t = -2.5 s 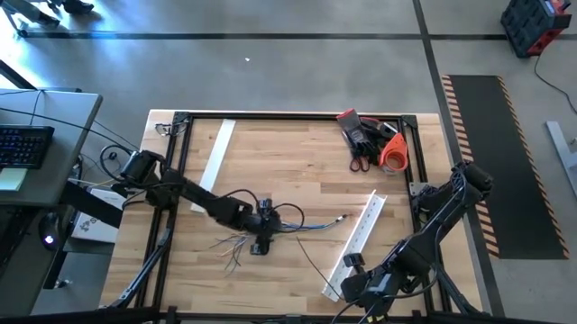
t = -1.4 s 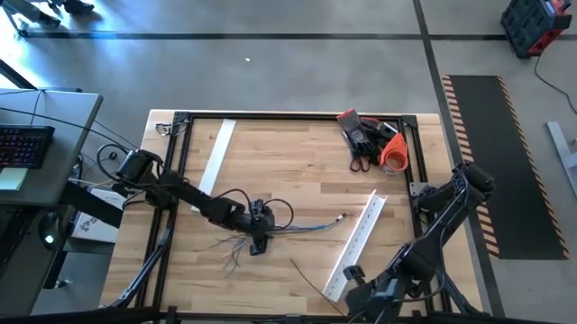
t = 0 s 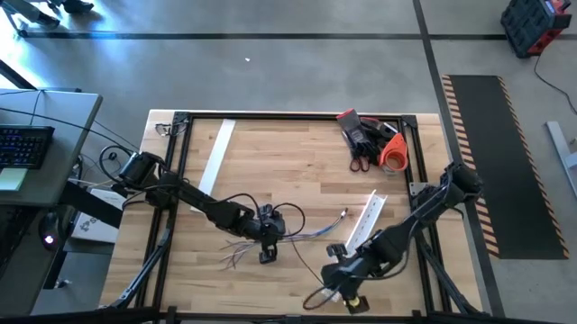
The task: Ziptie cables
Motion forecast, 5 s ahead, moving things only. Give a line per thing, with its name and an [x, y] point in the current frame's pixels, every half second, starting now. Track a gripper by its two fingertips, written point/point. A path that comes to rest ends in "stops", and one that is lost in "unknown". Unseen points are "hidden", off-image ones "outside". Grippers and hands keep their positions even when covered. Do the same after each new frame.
black zip tie: [311, 269] [300, 240] [299, 229] [302, 229] [301, 228] [294, 228] [283, 227] [274, 227] stops
robot's left gripper: [283, 238]/[283, 238] [284, 239]/[283, 245] [292, 248]/[291, 258] [299, 256]/[298, 266] [307, 256]/[306, 265] [303, 259]/[303, 259] [287, 258]/[287, 258] [283, 261]/[283, 261] stops
robot's right gripper: [333, 288]/[333, 288] [314, 271]/[314, 271] [303, 265]/[303, 265] [307, 262]/[307, 262] [308, 262]/[308, 262] [310, 264]/[309, 259] [297, 241]/[297, 231] [283, 211]/[286, 204] [268, 215]/[271, 208] [268, 217]/[271, 208] [268, 213]/[268, 213]

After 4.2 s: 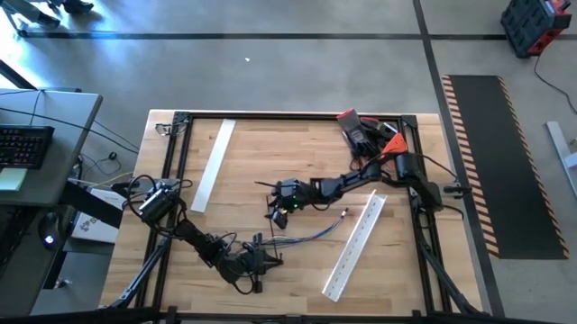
black zip tie: [271, 228] [271, 228] [274, 235] [277, 240] [279, 242] [281, 244] [284, 245] [283, 244] [278, 239] [273, 233] [270, 230]
robot's right gripper: [267, 216]/[271, 206] [267, 215]/[269, 210] [272, 213]/[272, 213] [280, 225]/[280, 225] [283, 232]/[283, 232] [284, 235]/[284, 235] [285, 235]/[285, 235] [285, 235]/[285, 235] [295, 227]/[296, 221] [290, 259]/[289, 243] [275, 265]/[274, 254]

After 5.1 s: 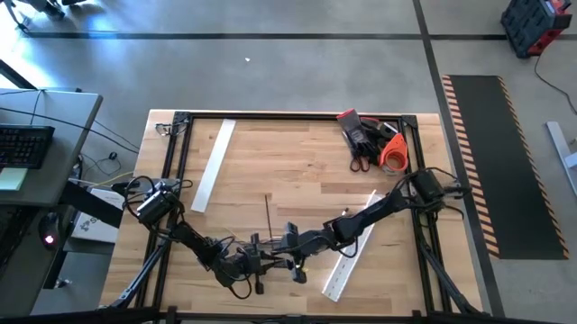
robot's left gripper: [283, 261]/[283, 261] [283, 259]/[283, 259] [281, 256]/[281, 256] [284, 255]/[284, 255] [283, 257]/[283, 257] [282, 258]/[282, 259] [281, 259]/[281, 260] [280, 261]/[280, 261] [279, 265]/[279, 265] [276, 274]/[276, 274] [275, 275]/[275, 275]
robot's right gripper: [273, 266]/[272, 256] [273, 262]/[273, 262] [275, 264]/[275, 264] [278, 268]/[278, 265] [278, 268]/[277, 261] [276, 261]/[276, 261] [276, 261]/[276, 261] [277, 261]/[277, 260] [278, 259]/[278, 249] [273, 215]/[277, 205] [267, 220]/[269, 212]

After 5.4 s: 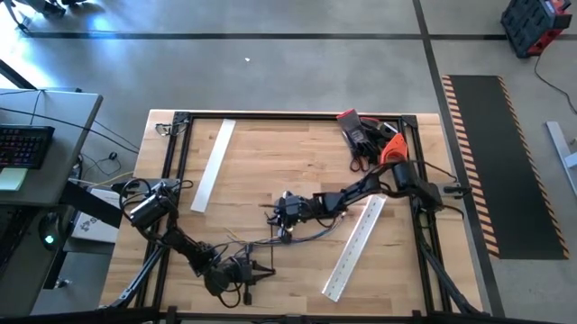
black zip tie: [272, 243] [273, 253] [274, 252] [275, 251] [275, 251] [275, 250] [276, 248] [278, 246] [283, 247] [290, 248] [295, 245]
robot's left gripper: [275, 273]/[275, 273] [271, 267]/[271, 267] [273, 267]/[273, 267] [275, 265]/[275, 265] [278, 261]/[278, 261] [278, 261]/[278, 261] [277, 259]/[277, 259] [280, 251]/[280, 251] [284, 257]/[284, 257] [290, 261]/[290, 261] [300, 255]/[300, 255]
robot's right gripper: [269, 225]/[269, 225] [272, 237]/[272, 237] [271, 237]/[271, 237] [273, 238]/[273, 238] [273, 239]/[273, 239] [274, 240]/[274, 240] [273, 241]/[273, 241] [272, 248]/[272, 248] [273, 254]/[273, 253] [288, 261]/[286, 250] [308, 267]/[310, 255]

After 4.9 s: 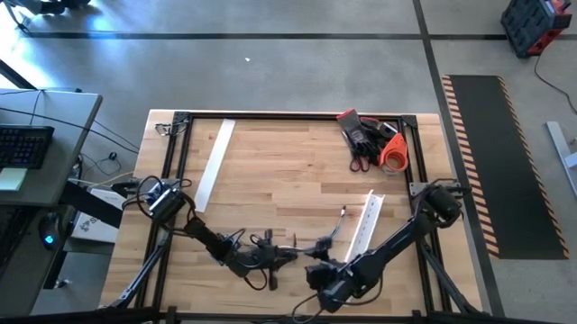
black zip tie: [295, 246] [295, 241] [294, 239] [289, 241] [289, 244] [291, 249] [300, 248] [307, 249] [305, 254] stops
robot's left gripper: [298, 257]/[298, 257] [301, 252]/[301, 252] [301, 250]/[301, 250] [300, 250]/[300, 250] [294, 255]/[295, 265] [295, 261]/[296, 271] [305, 250]/[305, 258] [298, 260]/[297, 268] [303, 250]/[303, 258] [309, 259]/[306, 268] [313, 262]/[310, 270]
robot's right gripper: [306, 266]/[306, 254] [303, 264]/[307, 253] [298, 253]/[303, 244] [301, 248]/[301, 248] [301, 248]/[301, 248] [300, 253]/[300, 253] [317, 246]/[317, 246] [332, 240]/[332, 240] [318, 253]/[318, 253] [311, 260]/[311, 260] [310, 262]/[310, 262]

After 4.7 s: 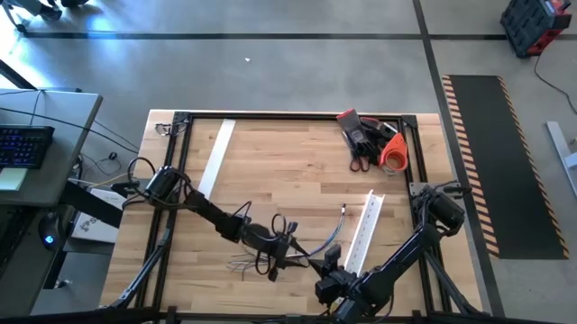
robot's right gripper: [311, 261]/[311, 261] [311, 264]/[311, 264] [320, 264]/[320, 263] [315, 262]/[319, 251] [312, 259]/[313, 257] [314, 259]/[314, 259] [314, 259]/[314, 259] [314, 258]/[314, 258] [316, 262]/[316, 262] stops

